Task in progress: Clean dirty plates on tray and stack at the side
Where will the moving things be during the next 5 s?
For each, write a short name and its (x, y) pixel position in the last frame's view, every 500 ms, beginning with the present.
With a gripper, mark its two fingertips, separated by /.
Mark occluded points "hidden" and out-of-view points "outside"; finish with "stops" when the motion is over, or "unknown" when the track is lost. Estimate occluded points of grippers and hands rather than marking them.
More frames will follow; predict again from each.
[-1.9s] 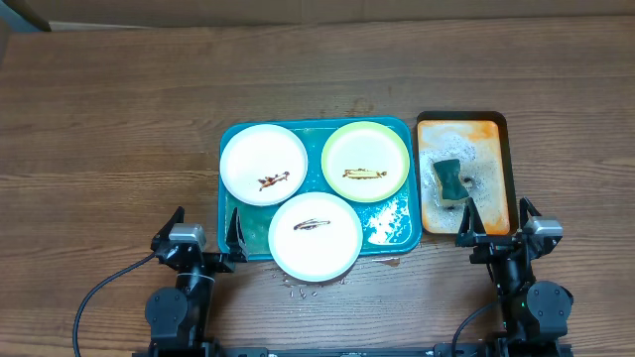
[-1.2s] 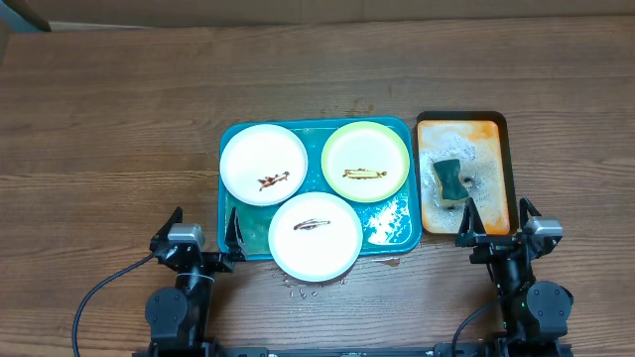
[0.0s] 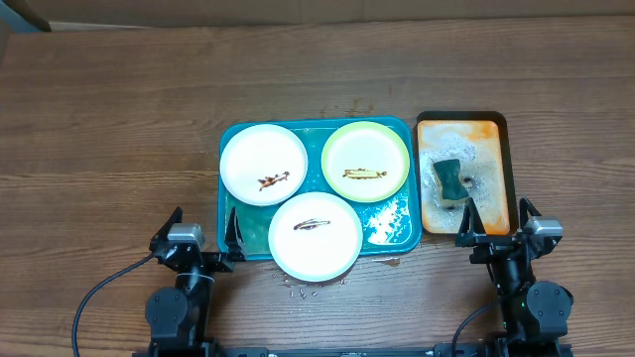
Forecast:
robot's left gripper: (181, 209)/(232, 208) (181, 210)/(232, 209) (187, 224)/(238, 222) (198, 228)/(247, 223) (231, 220)/(278, 224) (258, 236)/(301, 239) (265, 255)/(295, 253) (271, 250)/(287, 249) (271, 245)/(280, 244) (276, 238)/(278, 238) (279, 228)/(279, 228)
robot's right gripper: (470, 200)/(521, 200) (470, 199)/(521, 200) (462, 207)/(506, 213) (457, 211)/(503, 222) (450, 190)/(498, 200) (449, 192)/(497, 201) (450, 192)/(497, 201) (450, 192)/(498, 201) (449, 192)/(498, 201) (449, 192)/(498, 201) (452, 188)/(496, 196)

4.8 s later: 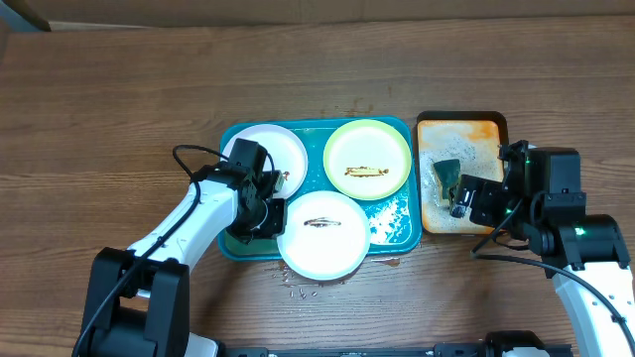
green and yellow sponge: (450, 181) (450, 181) (450, 181) (450, 182) (451, 185) (452, 187) (453, 189) (451, 192) stops
robot's right gripper: (450, 191)/(497, 200) (452, 173)/(495, 181) (449, 178)/(479, 182) (439, 180)/(465, 181) (447, 190)/(458, 190) (447, 191)/(464, 193) (444, 182)/(466, 184) (447, 199)/(458, 200) (446, 190)/(464, 193) (447, 197)/(464, 200) (453, 197)/(454, 197)

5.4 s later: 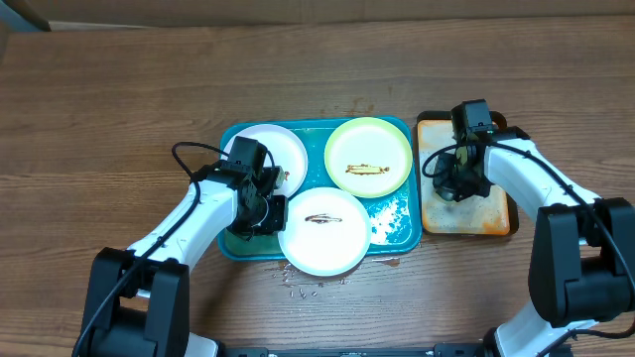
white plate: (324, 232) (324, 232) (324, 232) (326, 232) (327, 233) (328, 233) (328, 233) (328, 233) (330, 236) (326, 234) (307, 221)
green and yellow sponge: (446, 181) (426, 167) (346, 182) (346, 194) (345, 205) (344, 216) (391, 192) (439, 176) (470, 173) (471, 175) (466, 176)
robot's left gripper: (280, 227)/(280, 227) (280, 225)/(280, 225) (280, 225)/(280, 225) (280, 225)/(280, 225) (280, 226)/(280, 226) (283, 227)/(283, 227) (279, 227)/(287, 227) (271, 227)/(295, 226) (281, 239)/(296, 238) (287, 239)/(287, 239) (259, 208)/(259, 208)
robot's right gripper: (451, 187)/(451, 188) (445, 160)/(445, 161) (348, 186)/(349, 186) (303, 216)/(304, 215) (312, 221)/(313, 221) (352, 220)/(352, 220) (380, 190)/(381, 190) (450, 176)/(450, 176) (479, 174)/(480, 174) stops

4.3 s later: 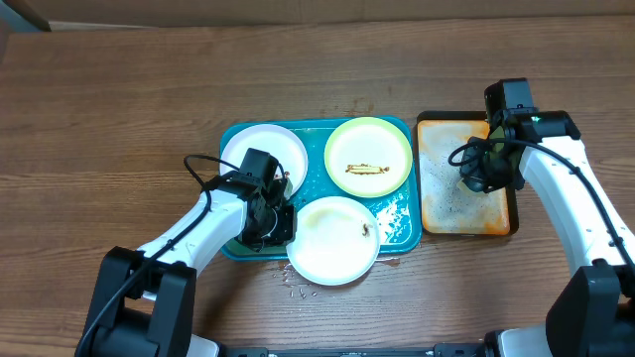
white plate: (333, 240) (315, 226) (296, 213) (289, 214) (292, 213) (294, 188) (301, 177) (295, 173) (277, 171) (259, 168) (194, 155)
green and yellow sponge: (473, 175) (468, 176) (463, 177) (458, 179) (457, 180) (457, 180) (457, 180) (458, 177) (458, 169) (459, 160) (459, 158)
robot's left gripper: (289, 239)/(290, 239) (268, 219)/(268, 219) (244, 203)/(244, 203) (254, 205)/(254, 205) (246, 190)/(246, 190) (258, 168)/(258, 168) (268, 165)/(268, 165) (266, 164)/(266, 164) (264, 180)/(264, 180) (225, 171)/(225, 171) (153, 167)/(154, 167)
robot's right gripper: (479, 175)/(480, 176) (479, 176)/(480, 176) (477, 172)/(478, 173) (462, 180)/(462, 180) (461, 181)/(462, 181) (461, 181)/(461, 181) (461, 181)/(461, 181) (460, 178)/(461, 178) (456, 181)/(456, 181) (457, 169)/(457, 169) (464, 158)/(465, 158)

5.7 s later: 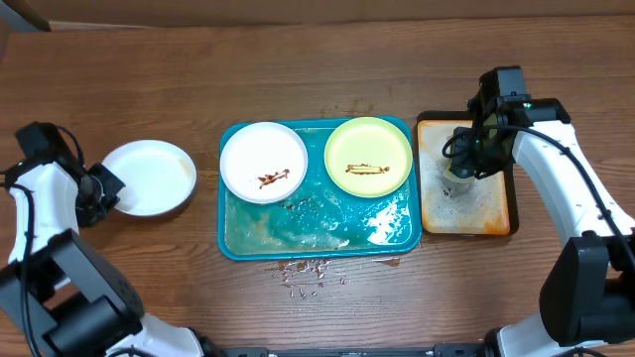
white plate: (264, 163) (264, 163) (264, 163) (264, 163) (265, 163) (267, 163) (267, 163) (267, 163) (267, 163) (273, 167) (283, 174)
robot's left gripper: (113, 205)/(113, 205) (123, 188)/(137, 170) (199, 137)/(225, 133) (223, 138)/(246, 137) (223, 151)/(239, 150) (222, 148)/(241, 148) (232, 137)/(250, 137) (232, 141)/(248, 141) (228, 135)/(246, 135) (229, 145)/(247, 145) (243, 172)/(246, 172)

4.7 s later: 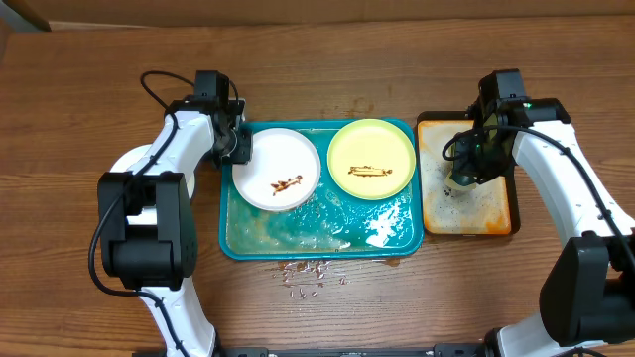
white plate: (277, 170) (287, 178) (290, 186) (295, 191) (300, 193) (293, 205) (293, 205) (294, 204) (295, 201) (295, 200) (293, 210)
green and yellow sponge: (459, 170) (459, 171) (459, 172) (452, 189) (456, 173) (392, 173) (334, 197) (286, 216) (312, 203) (315, 188) (344, 177)
robot's left gripper: (232, 156)/(245, 156) (247, 179)/(247, 179) (249, 195)/(249, 195) (254, 201)/(254, 201) (258, 204)/(258, 204) (252, 215)/(252, 215) stops
robot's right gripper: (463, 170)/(464, 170) (462, 169)/(465, 170) (462, 172)/(464, 172) (453, 192)/(455, 192) (456, 174)/(456, 174) (389, 179)/(389, 179) (304, 215)/(305, 215) (288, 224)/(289, 224) (317, 205)/(317, 205) (323, 181)/(323, 181) (352, 150)/(352, 150)

